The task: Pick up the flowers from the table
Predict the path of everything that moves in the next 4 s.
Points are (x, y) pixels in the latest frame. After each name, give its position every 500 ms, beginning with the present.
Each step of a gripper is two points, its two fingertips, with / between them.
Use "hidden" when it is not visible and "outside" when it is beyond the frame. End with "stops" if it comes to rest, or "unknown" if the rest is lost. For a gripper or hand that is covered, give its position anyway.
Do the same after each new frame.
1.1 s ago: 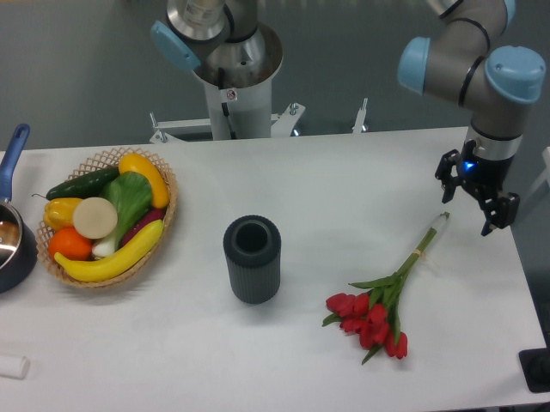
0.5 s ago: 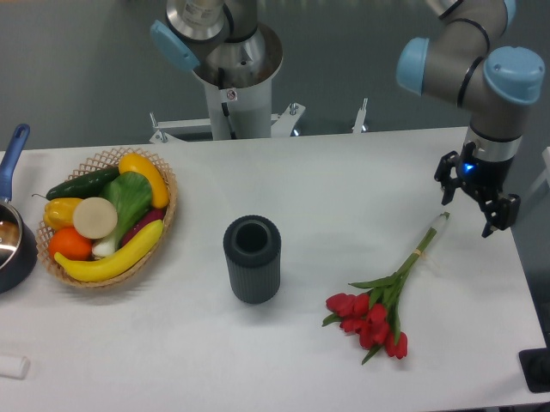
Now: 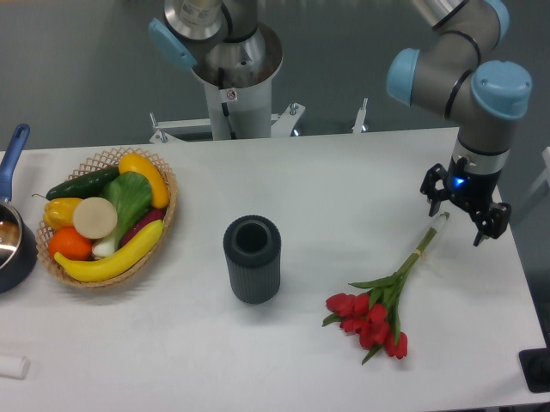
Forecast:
red tulip bouquet: (383, 300) (383, 300) (383, 300) (383, 300) (383, 300) (384, 301) (390, 304) (394, 295) (398, 286)
gripper: (476, 241)/(435, 215) (457, 258)/(414, 233) (443, 274)/(400, 250) (428, 284)/(388, 259) (420, 284)/(384, 261) (409, 280)/(397, 272) (417, 278)/(414, 277) (413, 288)/(409, 286) (405, 272)/(400, 269)

